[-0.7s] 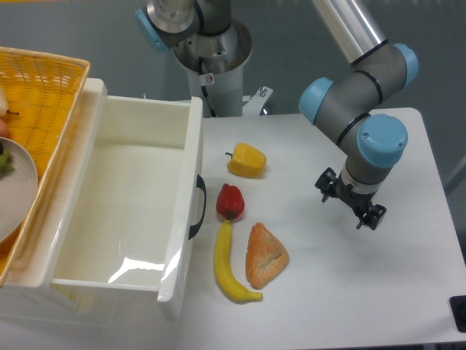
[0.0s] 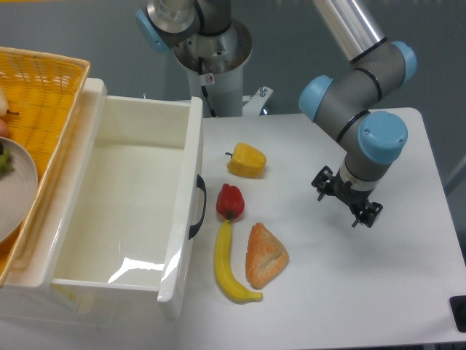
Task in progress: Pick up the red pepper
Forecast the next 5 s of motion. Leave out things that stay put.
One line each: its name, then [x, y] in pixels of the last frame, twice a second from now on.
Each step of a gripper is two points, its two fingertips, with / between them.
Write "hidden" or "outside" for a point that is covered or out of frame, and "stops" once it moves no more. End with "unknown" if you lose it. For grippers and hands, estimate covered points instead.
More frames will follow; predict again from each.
red pepper: [230, 202] [230, 202] [230, 202] [230, 202] [230, 202] [230, 202] [230, 202] [230, 202] [234, 205] [243, 209] [274, 206]
gripper: [354, 224]/[322, 200] [338, 209]/[307, 186] [285, 206]/[252, 190] [269, 201]/[237, 188] [262, 201]/[230, 188] [255, 203]/[224, 190] [248, 207]/[217, 194] [245, 208]/[214, 195] [236, 211]/[219, 203] [244, 212]/[238, 210] [274, 209]/[268, 206]

